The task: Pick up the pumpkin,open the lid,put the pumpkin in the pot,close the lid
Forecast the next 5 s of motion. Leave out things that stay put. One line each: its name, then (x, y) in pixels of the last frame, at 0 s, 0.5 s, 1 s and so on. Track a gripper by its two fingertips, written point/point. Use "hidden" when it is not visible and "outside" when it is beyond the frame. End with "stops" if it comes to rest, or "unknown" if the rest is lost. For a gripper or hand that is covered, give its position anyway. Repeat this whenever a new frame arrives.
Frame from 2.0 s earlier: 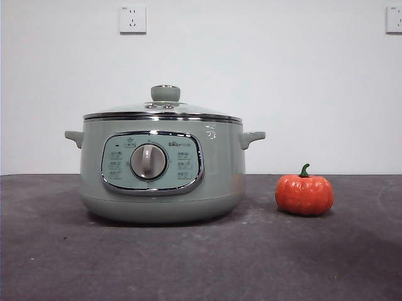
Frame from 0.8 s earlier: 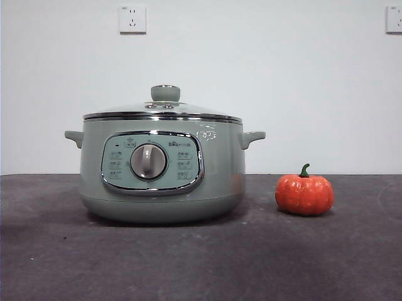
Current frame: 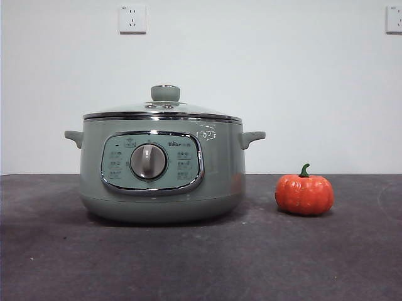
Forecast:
orange toy pumpkin: (305, 193) (305, 193) (305, 193) (305, 193) (311, 174) (327, 88) (339, 19) (337, 19) (336, 18) (336, 17) (271, 22)
glass pot lid with knob: (163, 108) (163, 108) (163, 108) (163, 108) (163, 108) (163, 108) (163, 108) (163, 108) (162, 104) (158, 90) (94, 12)
left gripper: outside outside outside outside outside outside (114, 49)/(150, 23) (150, 99)/(185, 87) (151, 95)/(182, 90) (146, 76)/(173, 73) outside
right gripper: outside outside (302, 105)/(353, 121) (281, 179)/(331, 184) (285, 177)/(338, 177) (300, 89)/(360, 93) (309, 13)/(378, 26) (306, 12)/(375, 27) (306, 12)/(374, 26) (304, 11)/(373, 25) (244, 16)/(300, 36)

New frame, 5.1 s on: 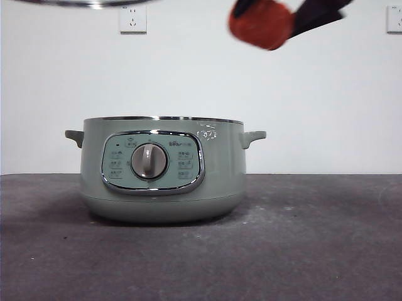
orange toy pumpkin: (261, 23) (168, 107) hidden hidden hidden hidden hidden hidden hidden hidden hidden
glass pot lid with knob: (85, 1) hidden hidden hidden (102, 18) (146, 74) (157, 96) (160, 102) (161, 105) (164, 108) (163, 108)
left gripper: outside outside outside outside outside (133, 55)/(163, 53) (147, 82)/(174, 78) (150, 90)/(177, 86) (152, 93)/(178, 90) (154, 98)/(181, 95) (153, 98)/(180, 96)
right gripper: (236, 16)/(290, 37) (146, 111)/(193, 114) (140, 157)/(192, 160) (136, 156)/(195, 159) outside outside outside outside outside outside outside

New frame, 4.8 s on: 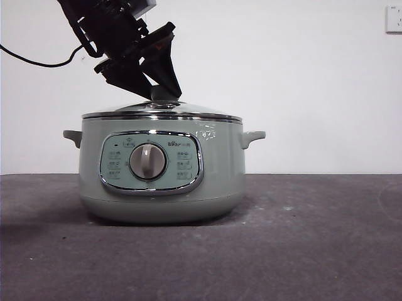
left gripper: (153, 98)/(180, 96) (152, 97)/(179, 94) (120, 44)/(159, 19) outside outside outside outside outside outside outside outside

